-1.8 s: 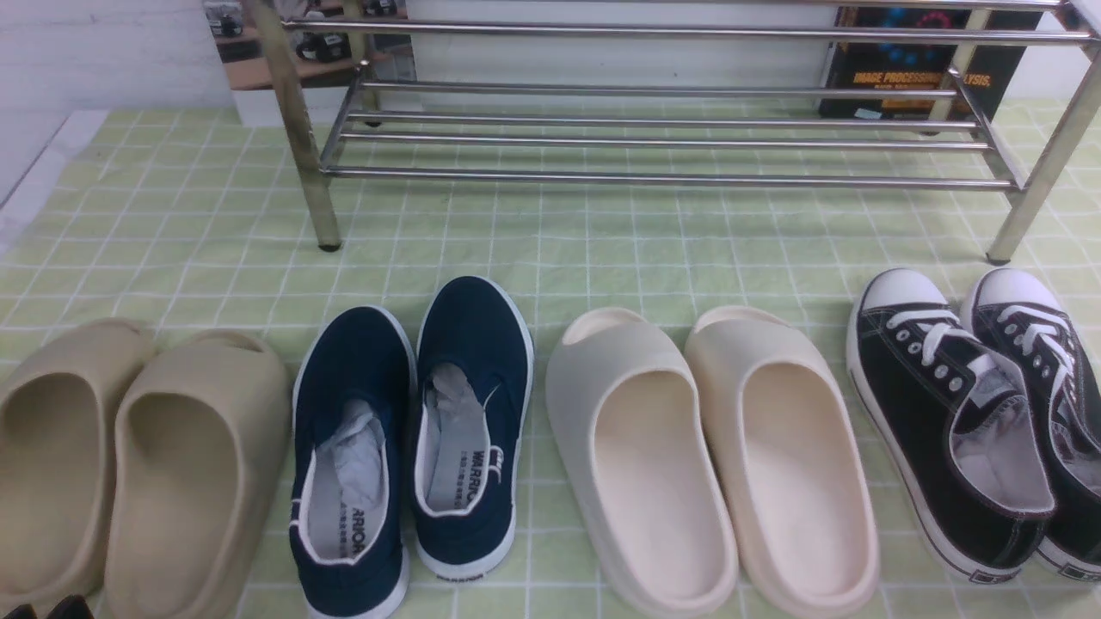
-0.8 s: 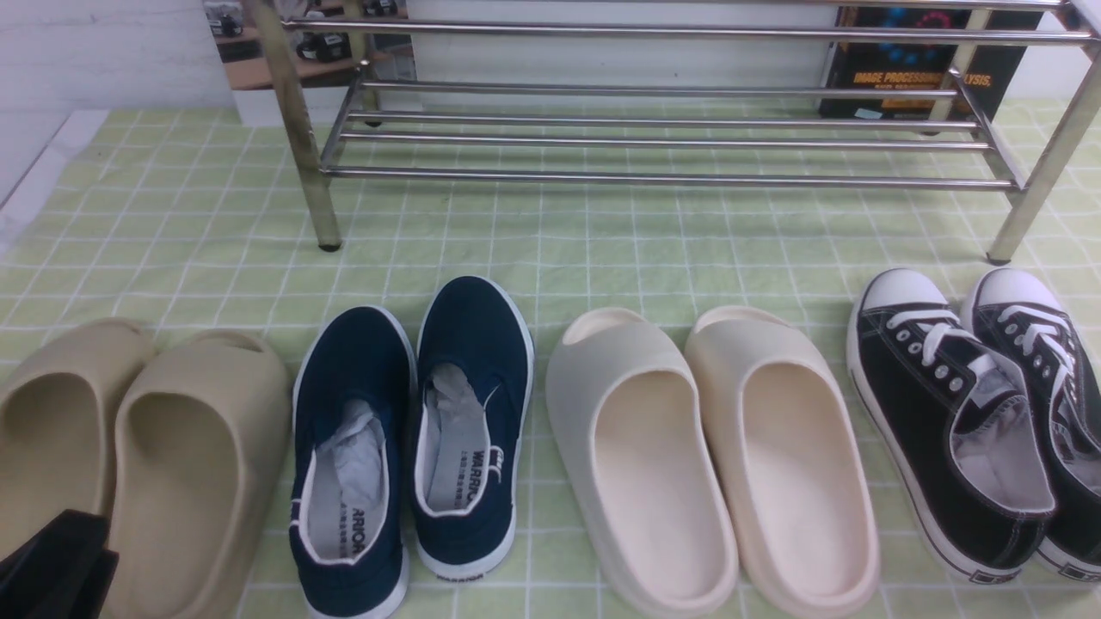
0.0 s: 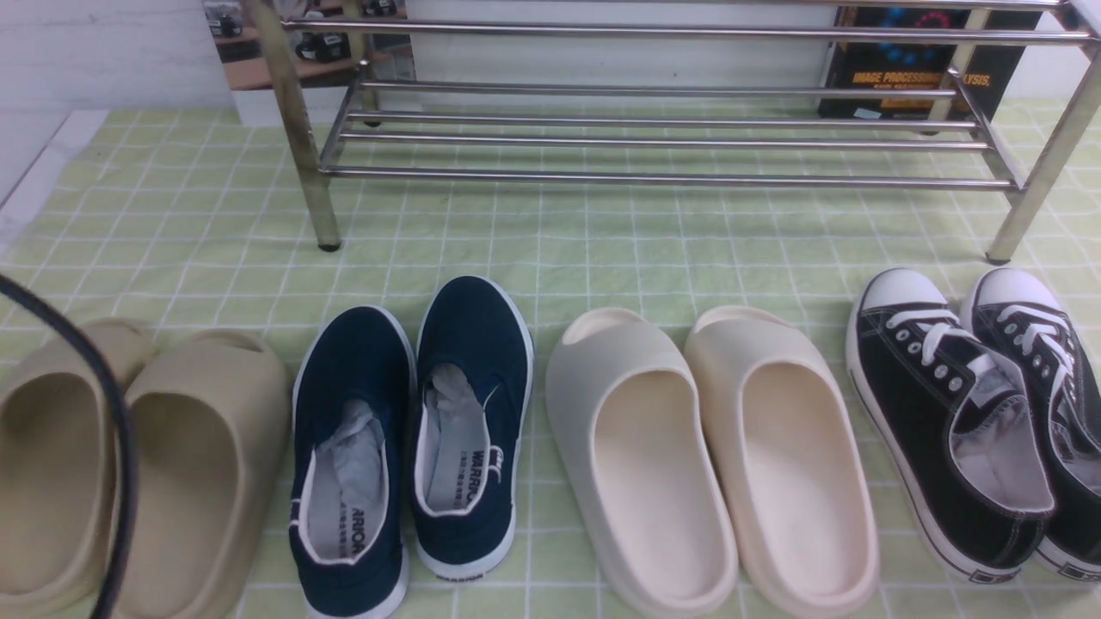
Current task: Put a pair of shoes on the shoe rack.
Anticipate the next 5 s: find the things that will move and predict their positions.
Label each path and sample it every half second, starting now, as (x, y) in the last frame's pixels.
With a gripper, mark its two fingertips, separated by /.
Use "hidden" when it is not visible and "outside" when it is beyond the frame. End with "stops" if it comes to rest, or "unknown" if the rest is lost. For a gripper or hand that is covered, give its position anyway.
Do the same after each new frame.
navy canvas slip-on shoe: (353, 461) (353, 461) (356, 462) (374, 352) (405, 242) (447, 167) (470, 134) (477, 136) (482, 138) (484, 135) (488, 123)
robot's left gripper: outside (213, 490)/(237, 489) (310, 529)/(370, 524) (313, 441)/(318, 441) (365, 238)/(369, 237) (427, 168)/(431, 167) (445, 151)/(448, 151) (449, 139)/(460, 137) (389, 80)/(422, 76) (473, 213)/(473, 213) (479, 172)/(479, 172)

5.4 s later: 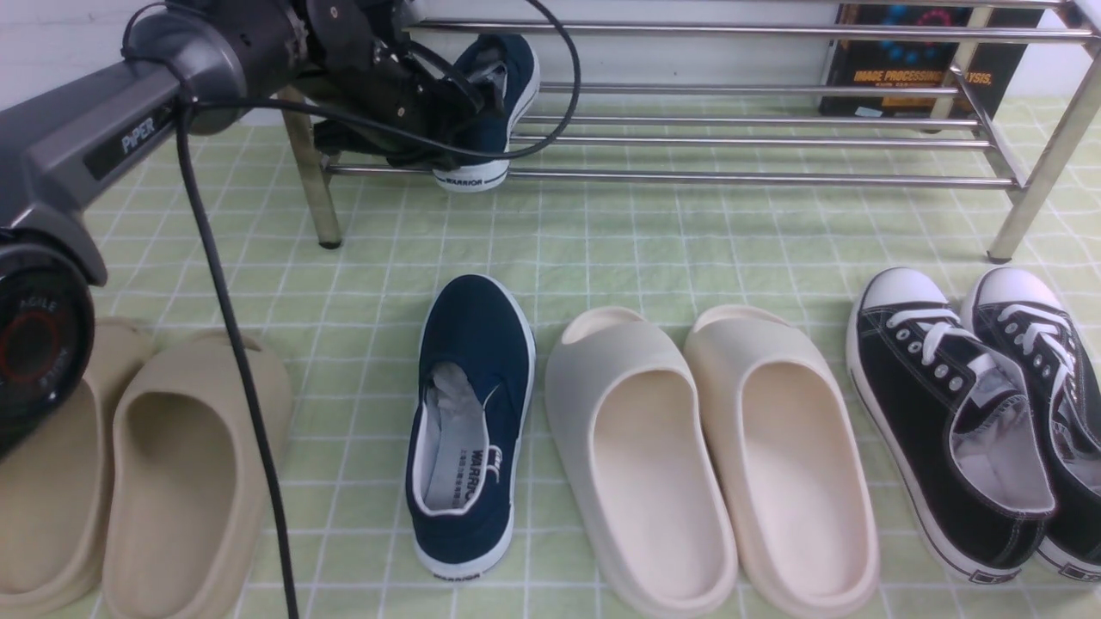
navy canvas slip-on shoe: (471, 426) (471, 426) (471, 426) (471, 426) (469, 423) (479, 382) (544, 230) (589, 158) (585, 126) (580, 100) (581, 107)
robot's left gripper: (470, 152)/(470, 152) (403, 113)/(403, 113) (376, 191)/(376, 191) (386, 434)/(392, 433) (398, 493)/(462, 486) (430, 439)/(432, 438) (516, 273)/(518, 272) (574, 182)/(576, 181) (591, 152)/(593, 151) (571, 119)/(573, 118) (552, 98)/(581, 84)

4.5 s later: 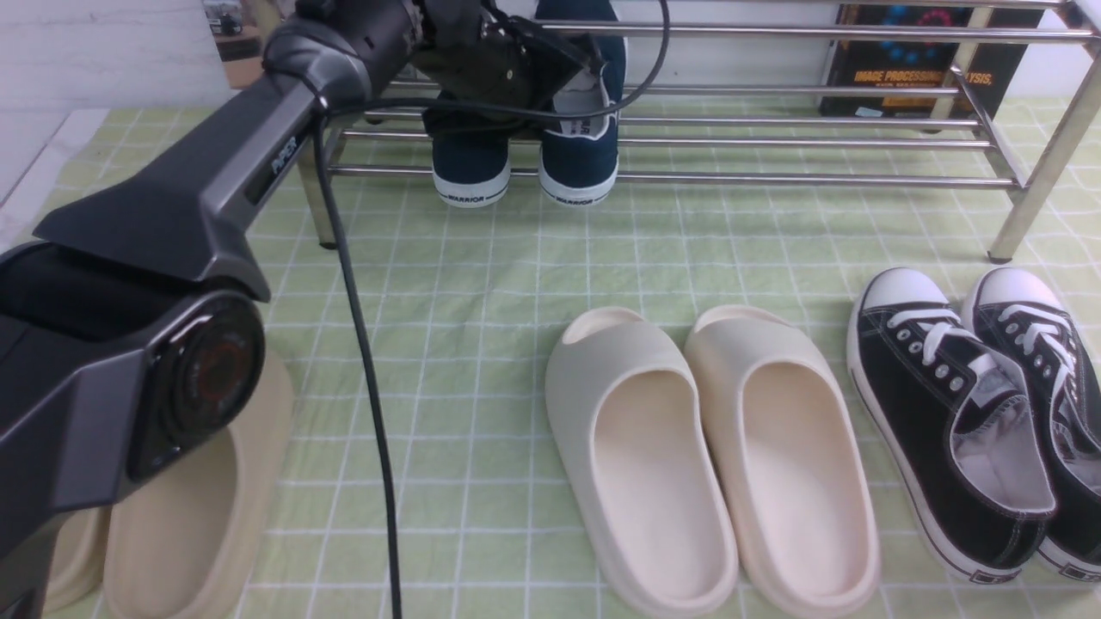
robot's left gripper: (571, 119)/(573, 118) (552, 98)/(581, 84) (578, 117)/(578, 117) (609, 191)/(609, 191) (594, 147)/(594, 147) outside (61, 66)/(61, 66) outside outside (17, 503)/(17, 503) (63, 591)/(63, 591)

